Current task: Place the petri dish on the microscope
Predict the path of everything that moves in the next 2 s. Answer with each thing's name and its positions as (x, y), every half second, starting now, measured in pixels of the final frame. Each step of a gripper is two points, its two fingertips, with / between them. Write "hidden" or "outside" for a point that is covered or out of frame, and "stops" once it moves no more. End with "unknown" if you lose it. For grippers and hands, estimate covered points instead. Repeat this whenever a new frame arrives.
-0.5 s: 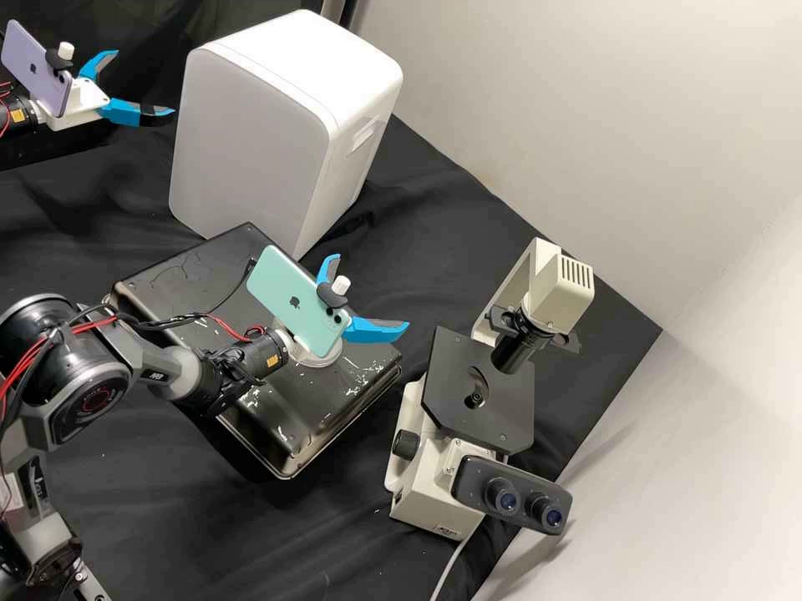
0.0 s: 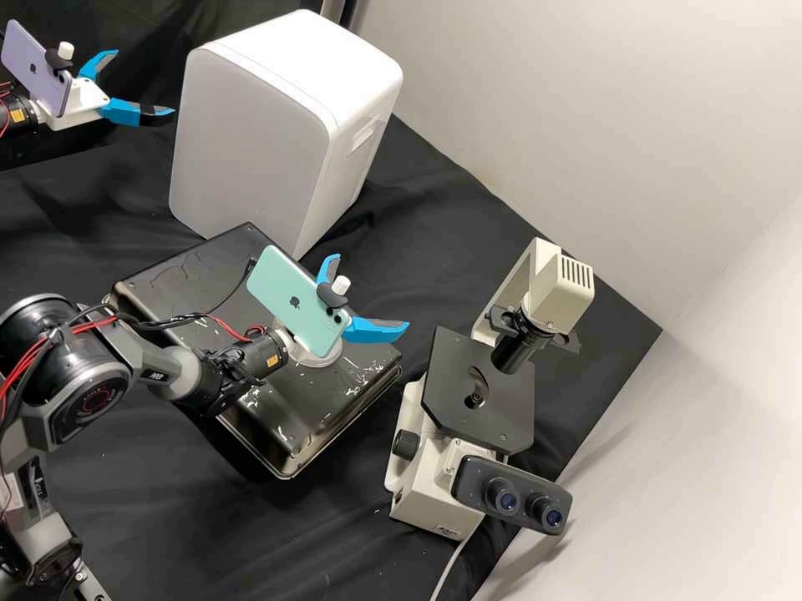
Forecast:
left gripper: (118, 51)/(175, 111) (136, 76)/(185, 144) (142, 119)/(173, 191) (154, 156)/(152, 235) (157, 184)/(130, 270)

